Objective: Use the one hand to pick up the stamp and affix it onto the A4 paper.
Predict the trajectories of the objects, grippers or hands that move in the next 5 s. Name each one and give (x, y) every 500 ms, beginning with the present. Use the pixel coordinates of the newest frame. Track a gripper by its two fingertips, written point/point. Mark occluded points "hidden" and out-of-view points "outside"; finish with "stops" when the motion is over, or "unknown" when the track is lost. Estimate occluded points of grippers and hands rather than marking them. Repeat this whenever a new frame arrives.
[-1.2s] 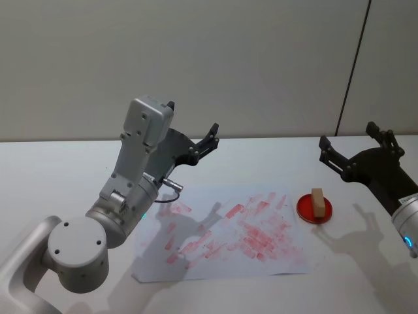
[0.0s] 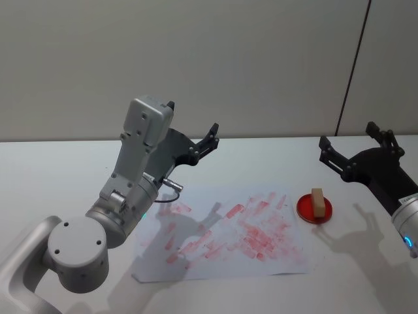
wooden stamp: (318, 203) (318, 203) (318, 203) (318, 203) (318, 203) (318, 203) (319, 202) (321, 200) (322, 198) (307, 195) (280, 193)
robot's right gripper: (324, 140)/(368, 127) (324, 141)/(368, 127) (332, 158)/(376, 143) (330, 177)/(373, 163) (320, 196)/(361, 185) (312, 201)/(352, 191) (306, 200)/(344, 191) (311, 198)/(332, 193) (317, 197)/(326, 195) (312, 174)/(321, 172) (281, 162)/(290, 159)

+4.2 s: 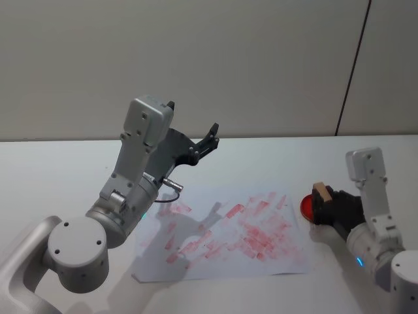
wooden stamp: (323, 197) (296, 194) (269, 191) (257, 206) (255, 225) (254, 220) (262, 197) (288, 169) (321, 172) (331, 182) (327, 192)
robot's right gripper: (317, 193)/(326, 190) (302, 163)/(311, 161) (266, 171)/(274, 167) (247, 211)/(255, 206) (250, 226)/(257, 222) (251, 227)/(258, 222) (251, 194)/(259, 191) (287, 158)/(296, 155) (324, 166)/(333, 164) (327, 178)/(336, 175) (322, 191)/(330, 188)

